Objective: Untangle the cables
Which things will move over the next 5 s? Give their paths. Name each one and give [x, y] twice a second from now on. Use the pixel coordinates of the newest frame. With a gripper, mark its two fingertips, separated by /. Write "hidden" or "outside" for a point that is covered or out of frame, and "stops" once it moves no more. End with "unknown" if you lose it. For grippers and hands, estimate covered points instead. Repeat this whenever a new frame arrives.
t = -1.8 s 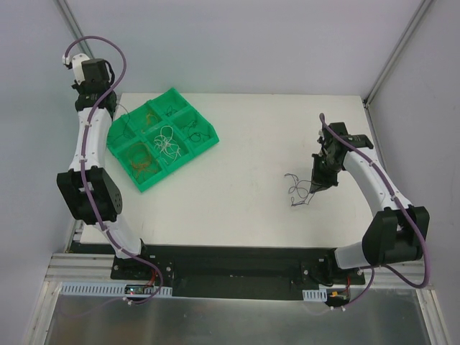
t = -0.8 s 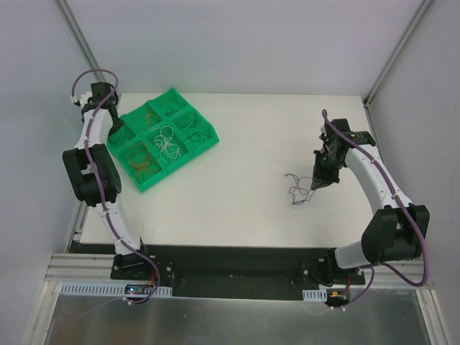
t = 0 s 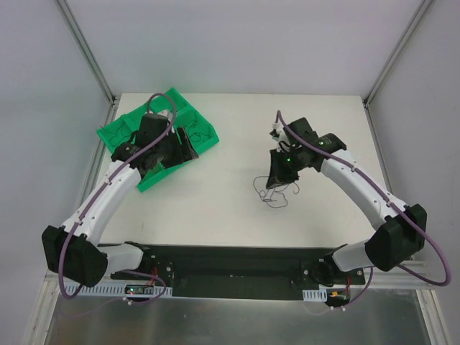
thin black cable: [274, 193] [276, 199] [278, 205] [281, 206] [282, 193] [270, 182] [261, 179] [258, 177] [256, 178] [244, 175] [233, 184]
robot's left gripper: [181, 160]/[196, 155] [202, 178]/[216, 176] [241, 206]/[254, 211] [260, 207]/[271, 216] [235, 188]/[236, 188] [180, 160]/[181, 160] [165, 156]/[166, 156] [151, 155]/[152, 155] [142, 157]/[143, 157] [137, 157]/[137, 158] [150, 161]/[151, 161]
robot's right gripper: [267, 187]/[267, 187] [276, 202]/[276, 202] [291, 211]/[291, 211] [294, 206]/[294, 206] [325, 186]/[325, 186] [329, 189]/[329, 189] [326, 188]/[326, 188] [327, 187]/[327, 187] [328, 187]/[328, 187] [327, 187]/[327, 187] [310, 186]/[310, 186]

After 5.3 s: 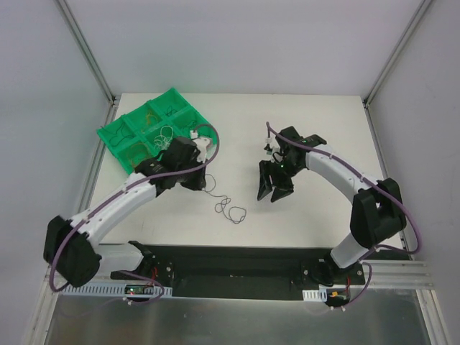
thin black cable: [222, 202] [219, 210] [217, 213] [215, 209] [210, 191] hidden [127, 101] [115, 114] [122, 132] stops
robot's left gripper: [205, 184]/[206, 185] [230, 201]/[241, 207] [204, 205]/[228, 216] [216, 213]/[221, 214] [205, 182]/[206, 182] [157, 112]/[158, 112] [112, 85]/[113, 84] [100, 109]/[100, 108] [117, 135]/[118, 134] [116, 135]/[124, 121] [249, 166]/[264, 176]
robot's right gripper: [259, 199]/[272, 200] [288, 195]/[303, 200] [290, 199]/[304, 204] [291, 198]/[304, 204] [291, 198]/[304, 204] [290, 198]/[303, 204] [290, 200]/[303, 205] [297, 196]/[310, 201] [298, 192]/[311, 198] [298, 189]/[311, 194] [292, 179]/[311, 180]

